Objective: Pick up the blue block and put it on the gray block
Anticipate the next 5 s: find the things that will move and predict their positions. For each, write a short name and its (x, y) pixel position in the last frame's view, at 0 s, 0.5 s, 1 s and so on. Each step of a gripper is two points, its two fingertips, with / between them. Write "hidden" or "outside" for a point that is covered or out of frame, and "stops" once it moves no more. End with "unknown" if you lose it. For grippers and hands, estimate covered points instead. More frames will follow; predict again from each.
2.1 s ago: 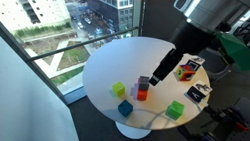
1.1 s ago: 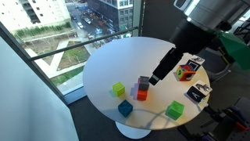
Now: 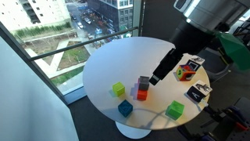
gripper: (163, 71)/(153, 83) (164, 72)/(154, 83) (165, 79)/(155, 92) (165, 88)/(155, 102) (164, 93)/(154, 108) (159, 93)/(148, 107) (157, 92)/(146, 105) (157, 93)/(146, 107) (154, 94)/(142, 107) (149, 96)/(137, 108) (145, 98)/(133, 109)

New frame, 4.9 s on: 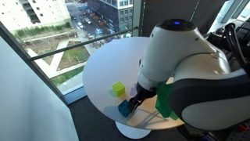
gripper: (146, 97)/(134, 109) (144, 98)/(131, 110) (141, 98)/(128, 109) (139, 99)/(126, 110) stops

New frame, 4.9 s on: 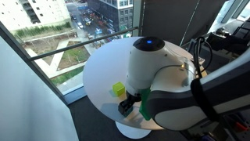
blue block: (125, 109) (125, 109) (125, 109) (126, 109) (126, 109) (126, 109) (126, 108) (125, 104) (124, 99) (123, 93) (122, 85)
gripper: (139, 100)/(126, 111) (139, 100)/(126, 111) (138, 100)/(126, 110) (137, 99)/(124, 110) (135, 100)/(122, 110) (133, 99)/(120, 110) (131, 101)/(122, 108) (129, 99)/(122, 104) (129, 94)/(121, 99) (127, 88)/(120, 93) (126, 80)/(118, 84)

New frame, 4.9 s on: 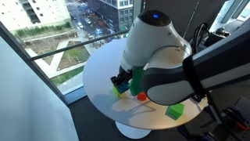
blue block: (122, 86) (123, 77) (129, 72) (136, 69) (141, 71) (144, 73) (145, 72) (144, 75) (144, 77) (143, 78) (143, 80)
gripper: (126, 81)/(118, 85) (127, 73)/(119, 76) (133, 68)/(124, 71) (140, 64)/(131, 67) (145, 66)/(137, 70) (147, 67)/(139, 72) (148, 67)/(141, 72) (146, 69)/(141, 75) (146, 69)/(141, 75) (146, 70)/(141, 76) (146, 74)/(140, 80)

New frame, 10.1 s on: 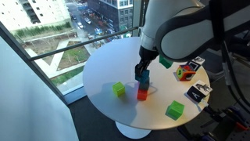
gripper: (144, 70)/(139, 76) (145, 70)/(141, 76) (145, 71)/(142, 77) (145, 71)/(142, 78) (145, 71)/(142, 78) (147, 67)/(142, 79) (147, 66)/(142, 77) (148, 63)/(141, 74) (153, 60)/(145, 71) (162, 58)/(154, 69) (174, 55)/(166, 66)

